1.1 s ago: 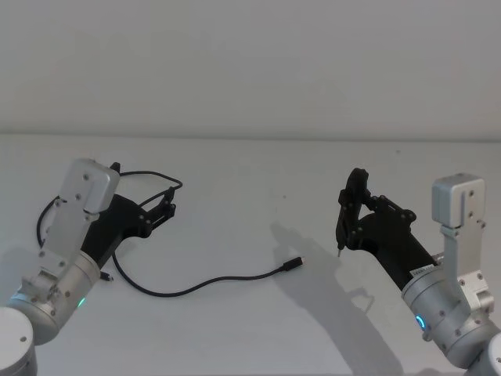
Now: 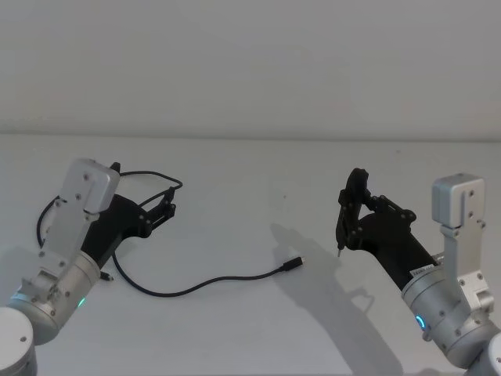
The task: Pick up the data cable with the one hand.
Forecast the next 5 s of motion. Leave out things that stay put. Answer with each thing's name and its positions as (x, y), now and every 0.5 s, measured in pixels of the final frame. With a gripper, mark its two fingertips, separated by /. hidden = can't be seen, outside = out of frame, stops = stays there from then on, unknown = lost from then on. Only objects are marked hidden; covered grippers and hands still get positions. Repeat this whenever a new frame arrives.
left gripper: (117, 164)/(171, 190) (133, 174)/(183, 203) (149, 183)/(195, 215) (155, 195)/(192, 234) (169, 206)/(198, 249) (186, 214)/(210, 260) (194, 225)/(216, 269) (200, 233)/(223, 275) (205, 238)/(228, 279) (209, 244)/(230, 281) (214, 252)/(226, 275)

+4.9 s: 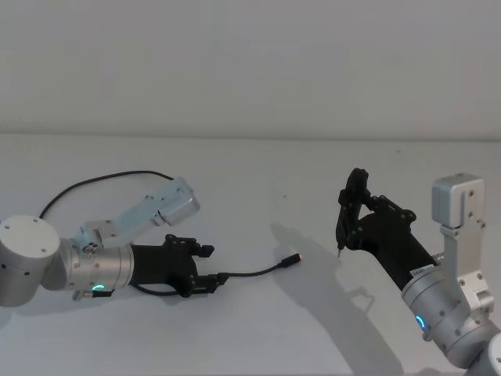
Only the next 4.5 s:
black data cable: (143, 235) (142, 231) (142, 228) (143, 224) (144, 218) (145, 216) stops
black voltage tester pen: (350, 208) (350, 208) (352, 201) (356, 186) (364, 158) (369, 140) (371, 141) (366, 141) (362, 139) (360, 141)
left gripper: (213, 250)/(227, 277) (216, 258)/(220, 267) (218, 253)/(221, 259) (221, 241)/(223, 247) (225, 227)/(227, 234) (226, 223)/(228, 230) (226, 222)/(229, 228) stops
right gripper: (344, 194)/(362, 192) (344, 194)/(362, 192) (346, 187)/(365, 185) (351, 172)/(369, 170) (361, 144)/(378, 144) (369, 126)/(384, 128) (373, 125)/(385, 129) (369, 125)/(381, 129) (365, 122)/(377, 126) (361, 124)/(375, 128)

